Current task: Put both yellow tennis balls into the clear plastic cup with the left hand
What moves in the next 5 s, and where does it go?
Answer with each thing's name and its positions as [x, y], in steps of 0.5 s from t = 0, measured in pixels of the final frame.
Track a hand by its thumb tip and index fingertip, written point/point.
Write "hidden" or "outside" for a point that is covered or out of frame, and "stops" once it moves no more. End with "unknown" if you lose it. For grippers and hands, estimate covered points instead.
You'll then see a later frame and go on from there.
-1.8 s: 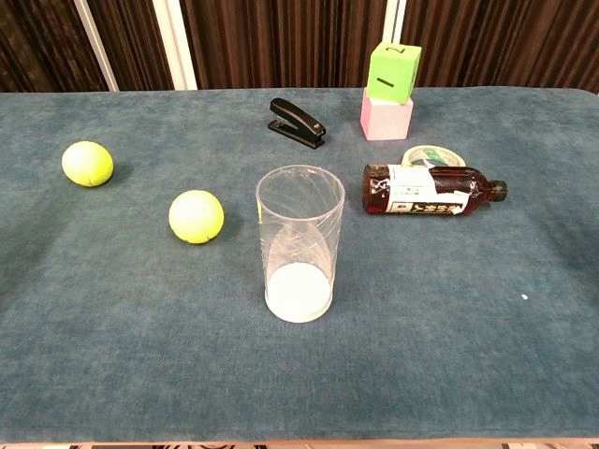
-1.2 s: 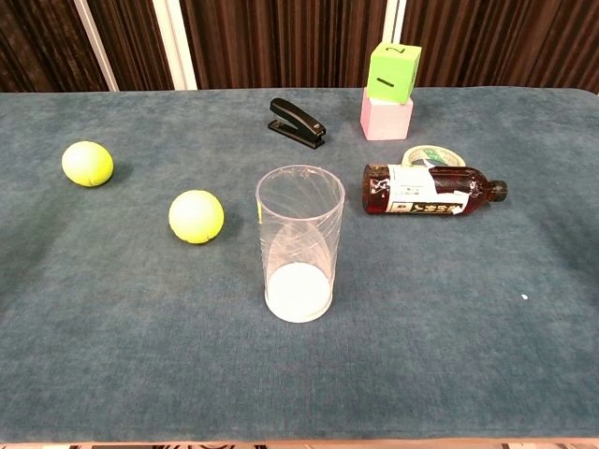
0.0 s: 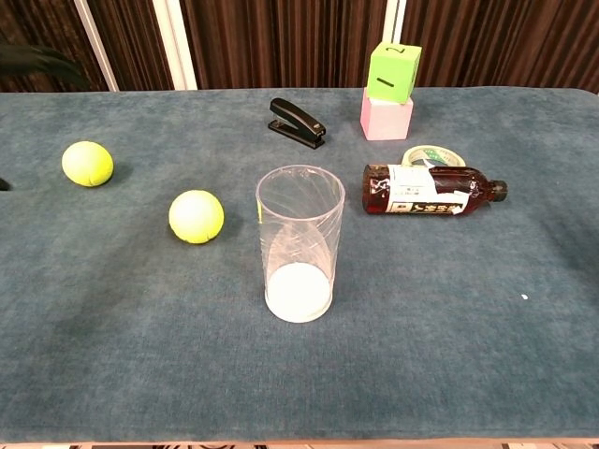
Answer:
yellow tennis ball: [197, 217] [197, 217] [197, 217] [197, 219] [194, 186] [213, 102] [274, 84] [307, 128] [301, 152] [300, 226] [302, 274]
left robot hand: [8, 187]/[88, 86] [117, 229]/[188, 147] [151, 247]/[214, 176] [183, 258]/[232, 205] [192, 218]/[224, 181] [216, 143]/[250, 99] [274, 134]/[318, 81] [302, 179]/[353, 126] [284, 196]/[341, 135] [273, 184]/[334, 113] [185, 114]/[226, 39]

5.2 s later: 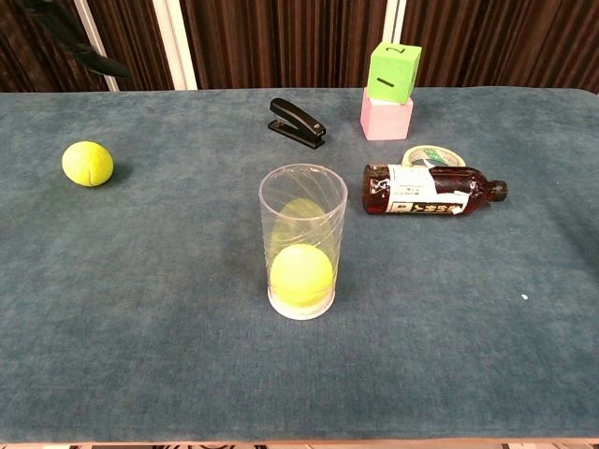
yellow tennis ball: [88, 164] [88, 164] [88, 164] [88, 164] [88, 164] [84, 167] [74, 166] [81, 138] [153, 86] [229, 81] [278, 133]
left robot hand: [127, 74]/[154, 0] [54, 103]/[89, 29] [57, 152]/[90, 91] [64, 185]/[95, 130] [84, 198]/[114, 145] [90, 197]/[117, 155] [83, 187]/[101, 155] [90, 160]/[107, 129] [161, 114]/[186, 70] [234, 113]/[272, 67] [282, 167]/[323, 116]

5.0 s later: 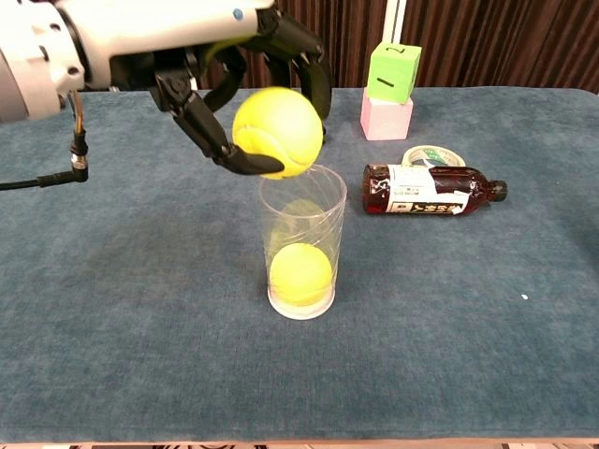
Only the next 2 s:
yellow tennis ball: [278, 133] [292, 200] [304, 234] stops
left robot hand: [282, 167]/[323, 116] [288, 208]/[350, 132] [203, 170]/[270, 62] [84, 141]/[150, 0] outside

